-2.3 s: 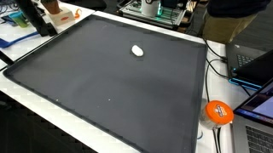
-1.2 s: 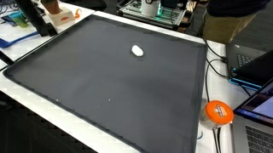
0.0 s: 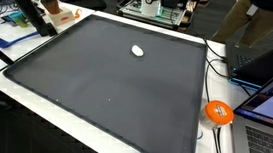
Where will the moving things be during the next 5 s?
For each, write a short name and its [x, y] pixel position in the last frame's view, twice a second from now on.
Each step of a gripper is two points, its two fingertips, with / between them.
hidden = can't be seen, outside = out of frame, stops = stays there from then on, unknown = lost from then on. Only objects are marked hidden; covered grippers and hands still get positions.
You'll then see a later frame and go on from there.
wooden hand roller: hidden hidden [142, 2] [141, 3] [138, 10] [136, 13] [137, 16] [137, 21] [137, 24] [135, 25] [134, 27]

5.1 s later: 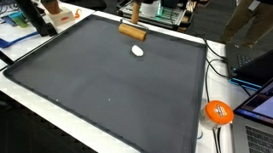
wooden hand roller: [134, 27] [132, 30] [131, 33] [131, 37] [128, 40] [127, 42] [126, 44] [126, 45] [129, 47] [130, 49] [131, 49]
gripper: outside [131, 2]/[141, 6] [126, 5]/[136, 9] [124, 10]/[135, 15] [121, 15]/[131, 20] [116, 22]/[125, 27] [117, 24]/[126, 29] [115, 25]/[124, 31] [117, 29]/[126, 34] [118, 34]/[127, 39] [118, 35]/[127, 41]

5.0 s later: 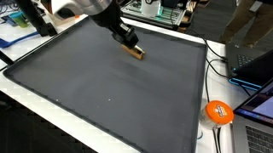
wooden hand roller: [131, 49] [131, 52] [131, 56] [131, 50] [131, 43] [140, 34] [149, 25] [146, 27] [144, 30] [146, 35] [148, 39]
gripper: [118, 35]/[127, 41] [118, 41]/[127, 46] [116, 42]/[125, 48] [115, 42]/[124, 47] [116, 19]/[126, 24] [122, 1]/[131, 6] outside/[151, 1] outside [141, 3]/[146, 9] [141, 8]/[145, 13] [142, 14]/[147, 20]

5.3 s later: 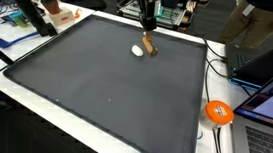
wooden hand roller: [149, 42] [148, 42] [144, 46] [143, 46] [141, 46] [136, 44] [130, 39] [134, 38] [138, 25] [136, 27] [135, 34]
gripper: [144, 19]/[148, 24] [143, 20]/[147, 25] [138, 25]/[141, 31] [137, 26]/[139, 31] [135, 25]/[135, 32] [131, 24]/[131, 31] [122, 16]/[125, 21] [124, 17]/[128, 20] outside [125, 5]/[133, 8] [128, 13]/[137, 15]

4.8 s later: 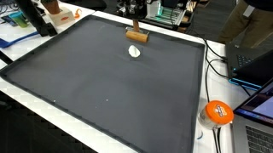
wooden hand roller: [137, 32] [133, 38] [134, 40] [134, 44] [134, 48] [134, 52] [134, 48] [134, 48] [134, 46] [135, 42] [135, 39]
gripper: [129, 12]/[138, 14] [126, 20]/[135, 23] [128, 24]/[137, 27] [129, 23]/[138, 26] [129, 36]/[139, 39] [127, 33]/[137, 35] [127, 29]/[136, 31] [127, 28]/[136, 30] [127, 27]/[136, 29] [129, 20]/[138, 22] [132, 19]/[140, 22]

